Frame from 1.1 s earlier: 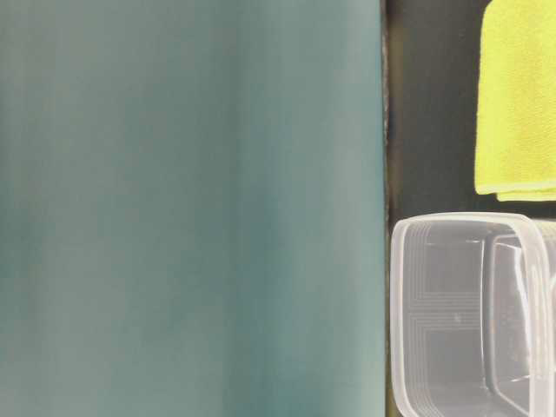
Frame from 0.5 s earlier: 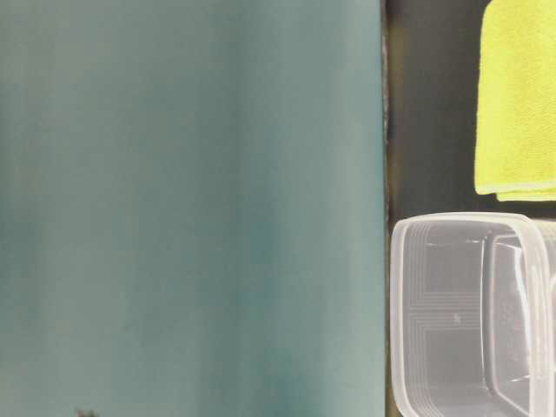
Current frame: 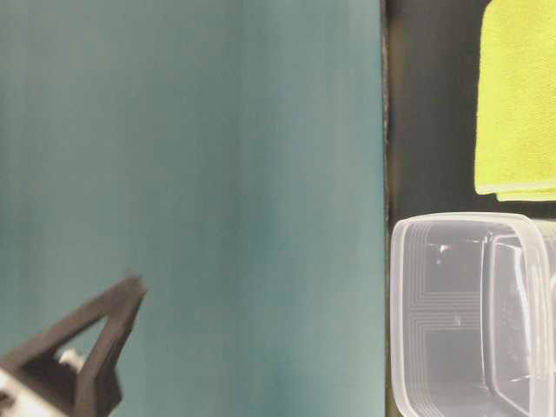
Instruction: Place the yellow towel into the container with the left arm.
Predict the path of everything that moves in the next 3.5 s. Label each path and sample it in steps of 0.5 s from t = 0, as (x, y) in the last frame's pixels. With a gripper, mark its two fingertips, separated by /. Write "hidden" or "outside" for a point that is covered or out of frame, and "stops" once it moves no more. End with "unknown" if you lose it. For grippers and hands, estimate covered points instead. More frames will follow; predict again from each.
yellow towel: (523, 97) (523, 97) (523, 97) (517, 89) (501, 70) (359, 181) (323, 275) (376, 308)
black robot gripper: (133, 275)/(145, 288) (308, 171)/(317, 185) (484, 66)/(489, 83) (536, 41)/(536, 55) (487, 15)/(487, 25) (318, 160)/(320, 168) (286, 276)/(288, 284) (337, 310)/(339, 320)

